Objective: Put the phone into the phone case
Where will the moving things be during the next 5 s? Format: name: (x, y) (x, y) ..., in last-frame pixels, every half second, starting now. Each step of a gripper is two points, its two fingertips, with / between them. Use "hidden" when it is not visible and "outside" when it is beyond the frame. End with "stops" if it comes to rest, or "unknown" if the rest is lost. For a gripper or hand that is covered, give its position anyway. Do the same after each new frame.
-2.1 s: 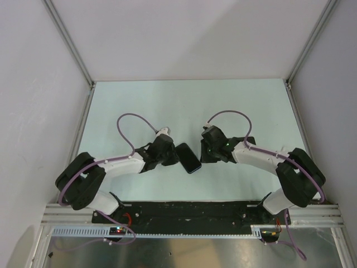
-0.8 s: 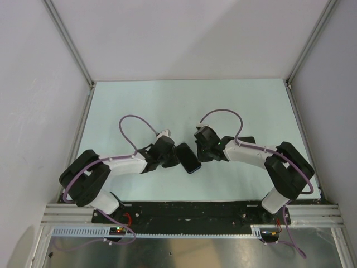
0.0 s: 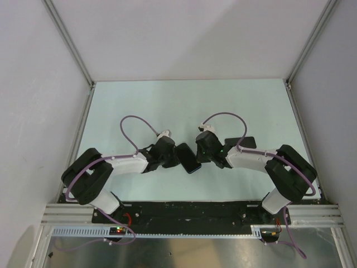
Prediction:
robot's left gripper: (179, 162)/(179, 162) (179, 162)/(179, 162) (177, 160)/(177, 160) (172, 156)/(172, 156) (170, 156)/(170, 156) (169, 157)/(169, 157) (169, 157)/(170, 157) (170, 157)/(170, 157) (163, 161)/(178, 155) (176, 153)/(194, 151) (176, 157)/(193, 156)
robot's right gripper: (197, 159)/(197, 159) (196, 158)/(197, 158) (196, 167)/(200, 166) (190, 171)/(193, 170) (188, 172)/(191, 171) (187, 170)/(189, 169) (191, 147)/(193, 147) (191, 150)/(193, 150) (191, 160)/(196, 159) (214, 137)/(223, 139) (220, 141)/(228, 143)

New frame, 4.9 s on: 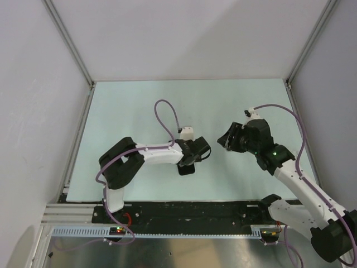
black phone in dark case: (185, 160) (181, 159) (163, 143) (161, 136) stops
clear phone case: (287, 162) (287, 162) (287, 162) (287, 162) (287, 162) (287, 162) (287, 162) (282, 162) (261, 153) (209, 158) (196, 164)
robot's left gripper: (175, 157)/(193, 156) (175, 156)/(188, 156) (155, 138)/(168, 140) (155, 132)/(169, 134) (151, 122)/(168, 123) (169, 134)/(187, 135) (172, 137)/(189, 138) (173, 135)/(191, 137) (165, 137)/(183, 136) (145, 150)/(162, 145) (146, 148)/(163, 143)
robot's right gripper: (219, 140)/(227, 142) (222, 141)/(230, 144) (223, 142)/(231, 144) (225, 141)/(234, 144) (237, 139)/(249, 145) (274, 152)/(280, 159) (277, 157)/(281, 162) (278, 159)/(278, 159) (253, 149)/(253, 149) (196, 156)/(196, 156) (186, 166)/(198, 161)

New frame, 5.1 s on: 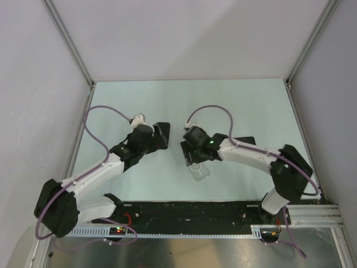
black phone with silver edge: (240, 143) (240, 143) (240, 143) (240, 143) (239, 144) (237, 146) (233, 150) (228, 154) (225, 155) (221, 156) (217, 157)
robot's left gripper: (148, 145)/(165, 140) (192, 120)/(204, 119) (225, 127)/(234, 126) (233, 132)/(240, 130) (232, 136)/(236, 135) (228, 144)/(231, 143) (226, 155)/(229, 154) (216, 158)/(219, 158) (202, 147)/(206, 146) (181, 145)/(184, 144) (177, 148)/(181, 147)
robot's right gripper: (188, 162)/(201, 158) (241, 152)/(248, 156) (251, 154)/(253, 157) (261, 155)/(263, 159) (257, 147)/(259, 151) (249, 140)/(252, 144) (234, 140)/(239, 144) (223, 145)/(235, 151) (216, 150)/(232, 153) (212, 155)/(228, 155) (209, 159)/(223, 157)

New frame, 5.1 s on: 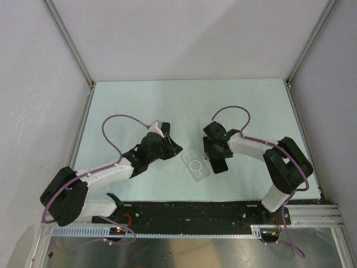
black phone with silver edge: (216, 158) (216, 158) (215, 165) (204, 164) (204, 164) (204, 164) (204, 164) (205, 165) (206, 166) (203, 166) (201, 167)
robot's left gripper: (177, 149)/(181, 148) (176, 159)/(180, 158) (177, 164)/(180, 163) (179, 163)/(181, 162) (181, 164)/(184, 163) (183, 165)/(185, 164) (184, 165)/(186, 165) (185, 165)/(187, 165) (186, 166)/(188, 166) (189, 169)/(190, 169) (190, 169)/(191, 168)
robot's right gripper: (209, 159)/(223, 157) (209, 158)/(223, 157) (208, 165)/(221, 163) (204, 160)/(206, 159) (200, 158)/(210, 156) (198, 162)/(214, 159) (195, 161)/(209, 159) (195, 164)/(210, 161) (199, 167)/(212, 165) (196, 167)/(209, 165) (194, 168)/(208, 166)

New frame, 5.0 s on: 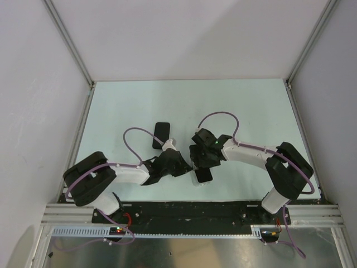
robot's left gripper: (190, 169)/(191, 168) (186, 169)/(189, 168) (183, 170)/(186, 169) (184, 171)/(186, 170) (191, 170)/(192, 169) (189, 170)/(190, 169) (188, 172)/(188, 172) (188, 172)/(188, 172) (189, 171)/(189, 171) (189, 171)/(190, 171) (191, 166)/(191, 166)
robot's right gripper: (194, 168)/(208, 166) (193, 169)/(207, 167) (191, 169)/(207, 167) (191, 165)/(206, 164) (209, 173)/(213, 173) (206, 175)/(208, 175) (204, 177)/(204, 177) (205, 174)/(209, 173) (209, 175)/(213, 175) (207, 175)/(208, 175) (206, 176)/(206, 176)

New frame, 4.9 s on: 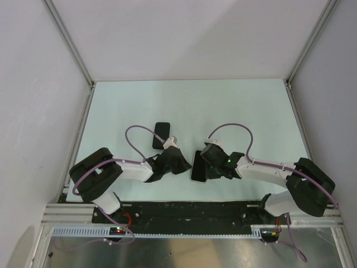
robot's left gripper: (191, 166)/(191, 166) (186, 161)/(186, 161) (189, 182)/(189, 182) (190, 181)/(190, 181) (186, 174)/(186, 174) (183, 155)/(183, 155) (179, 156)/(179, 156) stops
robot's right gripper: (206, 176)/(206, 176) (206, 164)/(210, 164) (207, 141)/(210, 141) (206, 147)/(207, 147) (210, 151)/(211, 151) (216, 164)/(217, 164) (216, 165)/(219, 166) (211, 169)/(214, 170) (212, 168)/(213, 168) stops

